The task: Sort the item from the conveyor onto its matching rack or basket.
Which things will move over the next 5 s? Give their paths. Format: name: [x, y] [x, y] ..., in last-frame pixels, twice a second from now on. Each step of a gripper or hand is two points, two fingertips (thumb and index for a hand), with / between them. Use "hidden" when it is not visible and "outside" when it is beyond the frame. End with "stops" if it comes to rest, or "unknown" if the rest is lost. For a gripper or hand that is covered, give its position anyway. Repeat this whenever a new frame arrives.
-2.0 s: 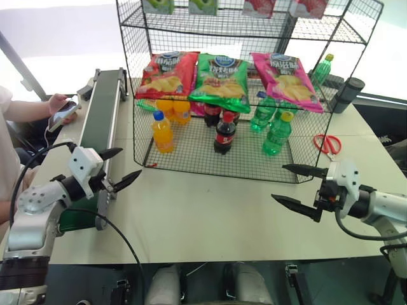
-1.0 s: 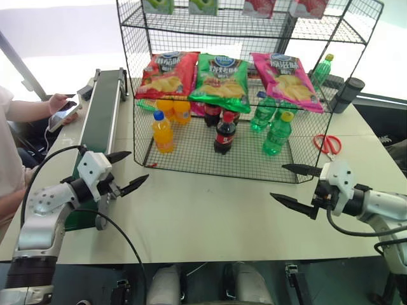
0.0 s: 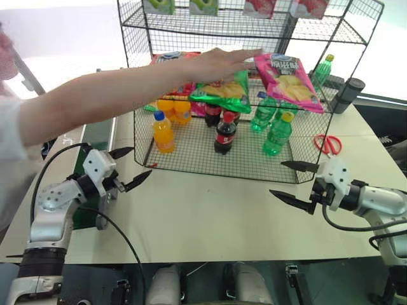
pink chip bag: [286, 81] [232, 78] [164, 75] [95, 71] [107, 74] [108, 83] [105, 93] [103, 102] [102, 114] [97, 127] [94, 142]
left gripper: [135, 147]/[153, 170] [137, 150]/[155, 172] [136, 153]/[155, 174] [135, 156]/[154, 177] [130, 161]/[149, 182] [124, 164]/[143, 184] [104, 161]/[128, 177] [89, 163]/[116, 173] [81, 165]/[110, 165] [64, 151]/[97, 165] [57, 153]/[81, 176]
right gripper: [280, 163]/[269, 190] [278, 163]/[267, 189] [273, 162]/[263, 189] [268, 162]/[259, 189] [265, 163]/[257, 190] [263, 163]/[254, 190] [241, 160]/[235, 188] [233, 157]/[229, 185] [234, 157]/[229, 184] [234, 159]/[230, 186] [226, 165]/[223, 195]
hand on the right: [253, 65]/[263, 50] [214, 62]/[221, 51] [144, 61]/[149, 53] [74, 60]/[78, 55] [111, 68]/[116, 71] [119, 76]/[128, 76] [41, 117]/[49, 120] [28, 174]/[35, 173] [29, 171]/[36, 172] outside outside

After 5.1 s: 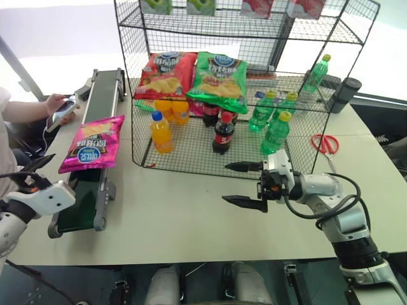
pink chip bag: [93, 145] [93, 160] [94, 161] [98, 146] [129, 149] [179, 153] [183, 149] [187, 145] [195, 147] [256, 106] [291, 84]
left gripper: [56, 154]/[78, 179] [70, 157]/[81, 182] [81, 170]/[90, 170] [87, 157]/[94, 155] [123, 155]/[128, 154] [169, 159]/[174, 159] [172, 156]/[177, 155] [175, 152]/[181, 151] [175, 154]/[180, 153] [169, 152]/[178, 158] [176, 137]/[191, 151]
right gripper: [224, 166]/[221, 197] [226, 164]/[223, 194] [228, 161]/[224, 191] [228, 160]/[224, 189] [230, 165]/[228, 188] [229, 173]/[232, 187] [229, 172]/[228, 184] [228, 171]/[224, 182] [225, 172]/[221, 179] [264, 141]/[260, 143] [301, 107]/[297, 110]

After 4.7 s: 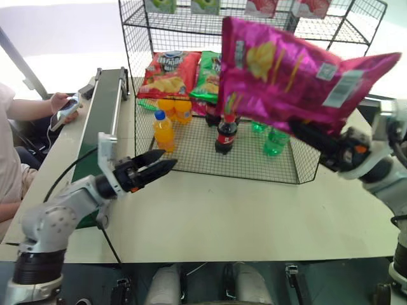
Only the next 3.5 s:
pink chip bag: [294, 78] [289, 88] [292, 83] [293, 81] [297, 84] [299, 83] [296, 81] [294, 79]
left gripper: [166, 150]/[178, 160] [183, 129]/[199, 144] [193, 121]/[212, 139] [196, 123]/[217, 141] [198, 128]/[219, 147] [199, 132]/[219, 151] [196, 133]/[216, 153] [192, 133]/[213, 153]
right gripper: [291, 119]/[287, 121] [308, 98]/[305, 102] [318, 82]/[312, 92] [324, 73]/[305, 98] [321, 76]/[295, 108] [314, 83]/[292, 109] [314, 83]/[294, 107] [315, 79]/[289, 112]

